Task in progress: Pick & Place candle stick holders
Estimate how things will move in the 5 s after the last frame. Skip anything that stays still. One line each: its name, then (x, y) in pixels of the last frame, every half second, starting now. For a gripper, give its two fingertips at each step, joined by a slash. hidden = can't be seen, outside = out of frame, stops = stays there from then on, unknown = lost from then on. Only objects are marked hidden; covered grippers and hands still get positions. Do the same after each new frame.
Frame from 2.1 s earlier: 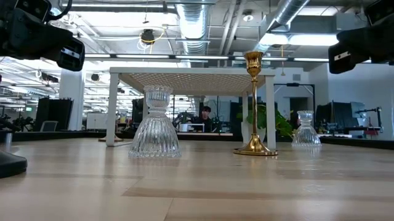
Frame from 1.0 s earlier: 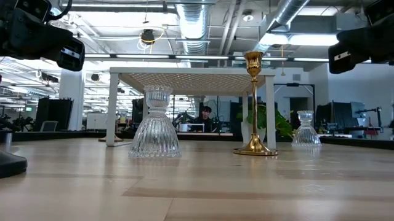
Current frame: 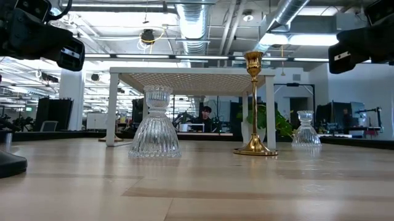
robot's left gripper: (69, 36)/(68, 36) (69, 36)/(68, 36) (69, 36)/(68, 36) (87, 40)/(86, 40) (95, 37)/(95, 36) (103, 39)/(103, 39) (115, 35)/(115, 35) (129, 48)/(129, 48) (129, 47)/(129, 47) (129, 47)/(129, 47) (120, 55)/(120, 55)
robot's right gripper: (339, 39)/(339, 39) (339, 39)/(339, 39) (339, 39)/(339, 39) (322, 44)/(322, 44) (312, 33)/(312, 33) (309, 38)/(309, 38) (309, 36)/(309, 36) (308, 37)/(308, 37) (296, 47)/(296, 47) (288, 61)/(288, 61) (283, 63)/(283, 63)

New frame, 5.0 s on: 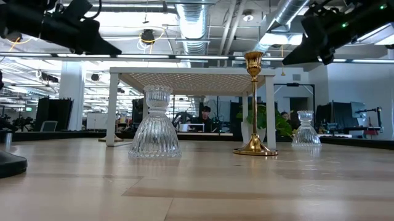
robot's left gripper: (120, 55)/(120, 55) (104, 63)/(104, 63) (98, 91)/(98, 91) (105, 92)/(105, 92) (110, 98)/(110, 98) (109, 110)/(110, 110) (109, 108)/(115, 108) (109, 95)/(121, 93) (105, 101)/(119, 101) (110, 104)/(118, 104) (116, 104)/(117, 104)

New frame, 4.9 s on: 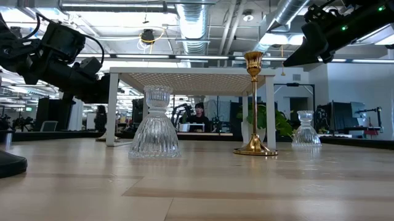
slender gold candlestick holder: (111, 113) (113, 96) (129, 55) (152, 43) (165, 42) (171, 48) stops
robot's left gripper: (115, 104)/(115, 104) (120, 92)/(121, 92) (134, 49)/(135, 50) (157, 29)/(157, 29) (177, 41)/(178, 41) (177, 47)/(177, 47) (175, 49)/(177, 49) (172, 50)/(176, 50) (170, 51)/(178, 49) (161, 43)/(169, 40) (151, 22)/(155, 17)

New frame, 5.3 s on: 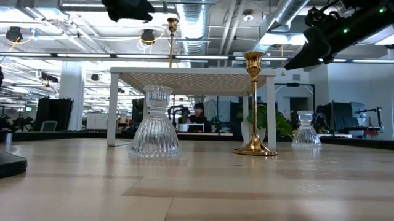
robot's left gripper: (149, 20)/(150, 14) (140, 43)/(139, 41) (131, 43)/(131, 43) (101, 43)/(101, 43) (87, 34)/(86, 34) (87, 33)/(87, 32) (89, 30)/(88, 29) (91, 42)/(90, 42) (93, 42)/(92, 41) stops
robot's right gripper: (285, 68)/(285, 68) (285, 68)/(285, 68) (285, 68)/(285, 68) (285, 68)/(285, 68) (284, 66)/(284, 66) (372, 47)/(372, 47) outside outside outside outside outside

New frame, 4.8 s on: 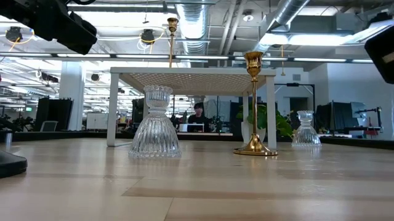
black candlestick holder: hidden hidden hidden hidden hidden (322, 36) (308, 29) (279, 24) (253, 29) (237, 40) (232, 46)
robot's left gripper: (94, 40)/(93, 39) (94, 40)/(93, 39) (94, 40)/(93, 39) (94, 40)/(93, 39) (94, 40)/(93, 39) (96, 41)/(95, 41) (104, 36)/(103, 36) (109, 26)/(109, 25) (112, 19)/(112, 19) stops
robot's right gripper: outside outside outside outside outside outside (282, 9)/(282, 9) outside (240, 19)/(240, 19) (230, 29)/(230, 29) (227, 35)/(227, 35)

